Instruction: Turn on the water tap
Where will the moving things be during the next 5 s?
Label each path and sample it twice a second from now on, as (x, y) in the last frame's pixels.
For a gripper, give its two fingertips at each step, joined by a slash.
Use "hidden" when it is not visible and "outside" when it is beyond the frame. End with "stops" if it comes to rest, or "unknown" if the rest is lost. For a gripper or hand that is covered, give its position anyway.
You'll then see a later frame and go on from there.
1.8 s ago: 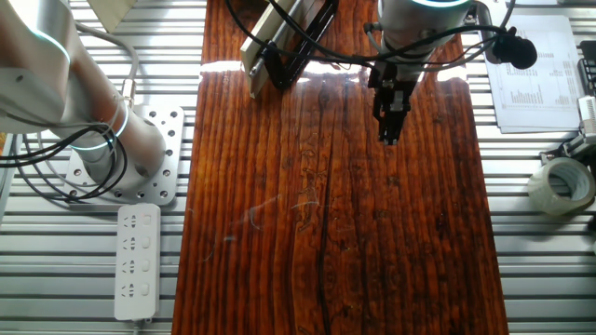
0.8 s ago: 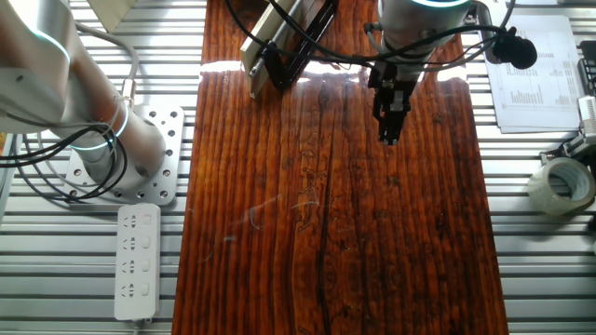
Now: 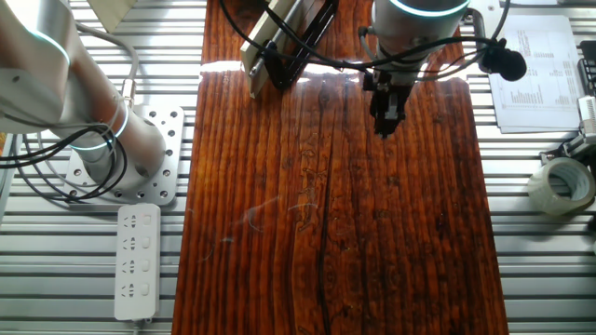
gripper: (379, 99)/(380, 131) (379, 111)/(380, 121) (379, 116)/(379, 116) (380, 115)/(380, 115) (380, 95)/(380, 95) (384, 73)/(384, 73) (382, 56)/(382, 56) (382, 54)/(382, 54) stops

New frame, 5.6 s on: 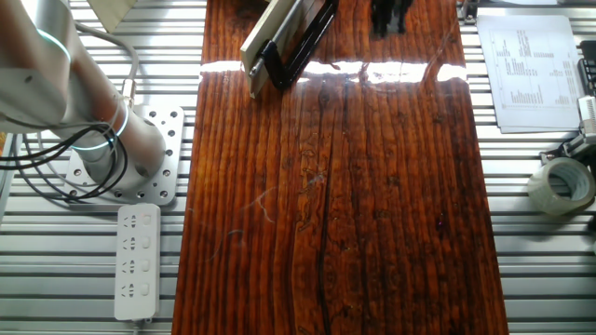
gripper: (371, 35)/(371, 35) (362, 13)/(362, 13) (362, 10)/(362, 10) (362, 11)/(362, 11) outside outside outside stops

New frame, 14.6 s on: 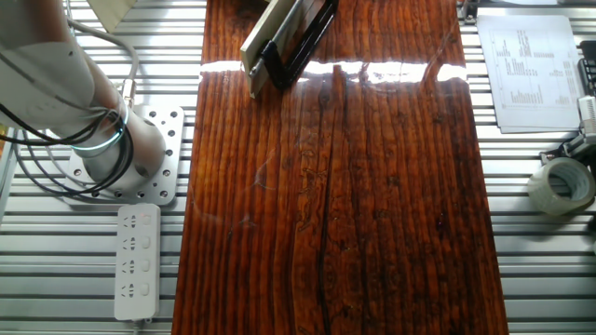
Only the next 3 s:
gripper: outside outside outside outside outside stops

